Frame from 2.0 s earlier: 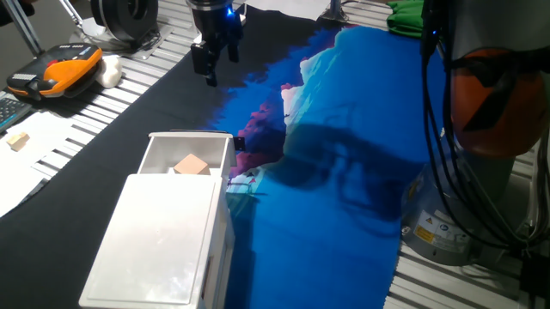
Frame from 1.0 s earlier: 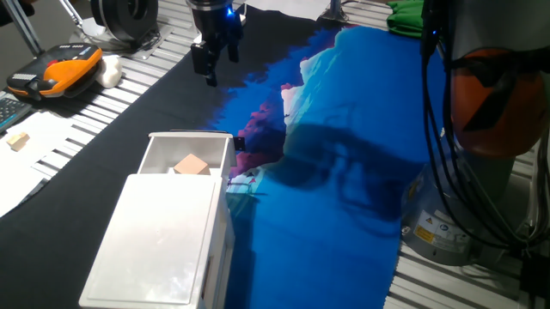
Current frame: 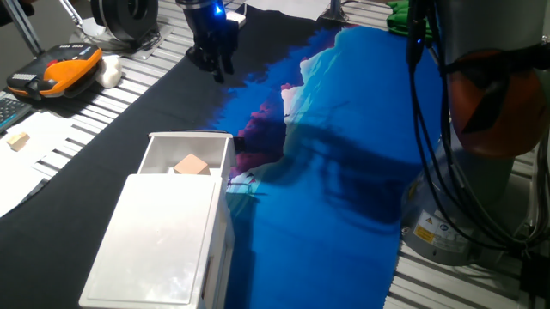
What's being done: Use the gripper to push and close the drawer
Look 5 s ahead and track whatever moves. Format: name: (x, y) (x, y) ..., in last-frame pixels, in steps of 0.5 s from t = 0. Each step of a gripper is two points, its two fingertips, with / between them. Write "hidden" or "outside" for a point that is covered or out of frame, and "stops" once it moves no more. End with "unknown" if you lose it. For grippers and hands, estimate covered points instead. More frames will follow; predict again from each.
gripper: (220, 80)/(229, 72) (224, 77)/(225, 76) (224, 77)/(224, 77) (224, 78)/(224, 78) (221, 83)/(221, 83) (220, 88)/(220, 88) (220, 94)/(220, 94) (219, 99)/(219, 99) (218, 105)/(218, 105) (217, 110)/(217, 110) (217, 112)/(217, 112)

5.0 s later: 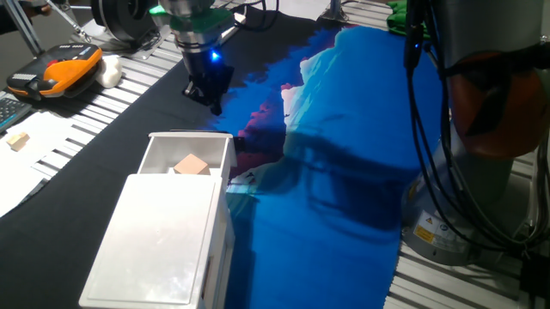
gripper: (216, 113)/(216, 113) (216, 119)/(216, 119) (215, 120)/(215, 120) (214, 123)/(214, 123) (213, 124)/(213, 124) (209, 125)/(209, 125) (205, 126)/(205, 126) (204, 127)/(204, 127) (204, 129)/(204, 129) stops

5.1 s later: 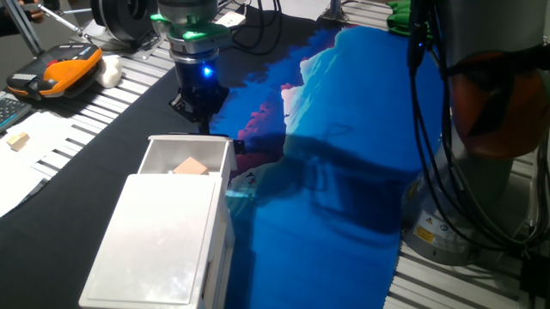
white plastic drawer: (178, 191) (177, 195) (177, 197) (175, 200) (174, 204) (173, 208) (172, 212) stops
tan wooden block: (191, 172) (191, 175) (191, 177) (190, 180) (190, 183) (189, 185) hidden hidden hidden hidden hidden
gripper: (204, 132)/(204, 132) (205, 137)/(205, 137) (206, 138)/(206, 138) (208, 141)/(208, 141) (210, 145)/(210, 145) (212, 149)/(212, 149) stops

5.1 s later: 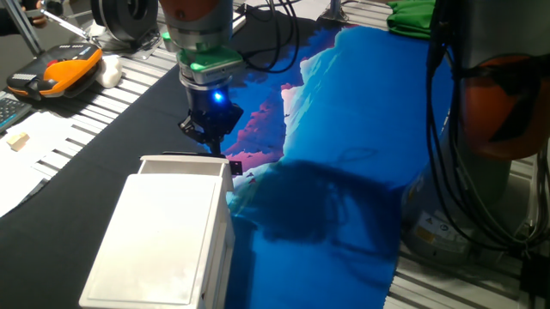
gripper: (215, 151)/(215, 151) (215, 150)/(215, 150) (214, 148)/(214, 148) (214, 148)/(214, 148) (214, 148)/(214, 148) (214, 149)/(214, 149) (211, 146)/(211, 146) (211, 130)/(211, 130) (210, 127)/(210, 127) (205, 112)/(205, 112) (205, 113)/(205, 113)

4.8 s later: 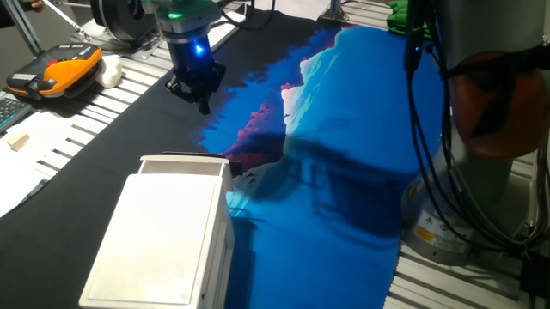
gripper: (205, 111)/(205, 111) (205, 113)/(205, 113) (205, 113)/(205, 113) (205, 113)/(205, 113) (205, 113)/(205, 113) (204, 114)/(204, 114) (204, 114)/(204, 114) (194, 113)/(194, 113) (186, 119)/(186, 119) (176, 123)/(176, 123) (181, 123)/(181, 123)

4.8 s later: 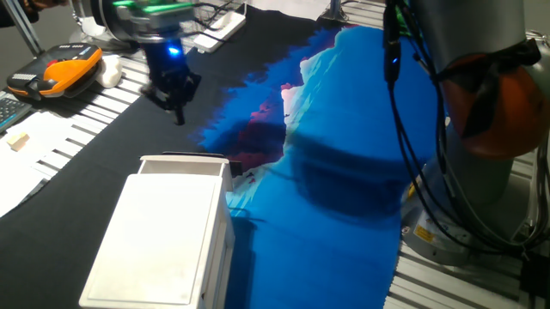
white plastic drawer: (170, 216) (170, 216) (170, 216) (170, 216) (170, 218) (167, 224) (164, 231) (161, 238) (159, 243) stops
gripper: (177, 122)/(177, 122) (187, 131)/(187, 131) (190, 140)/(190, 140) (188, 149)/(188, 149) (187, 150)/(187, 150) (185, 156)/(185, 156) (180, 160)/(180, 160) (176, 165)/(176, 165) (173, 169)/(173, 169) (172, 172)/(172, 172) (172, 166)/(172, 166)

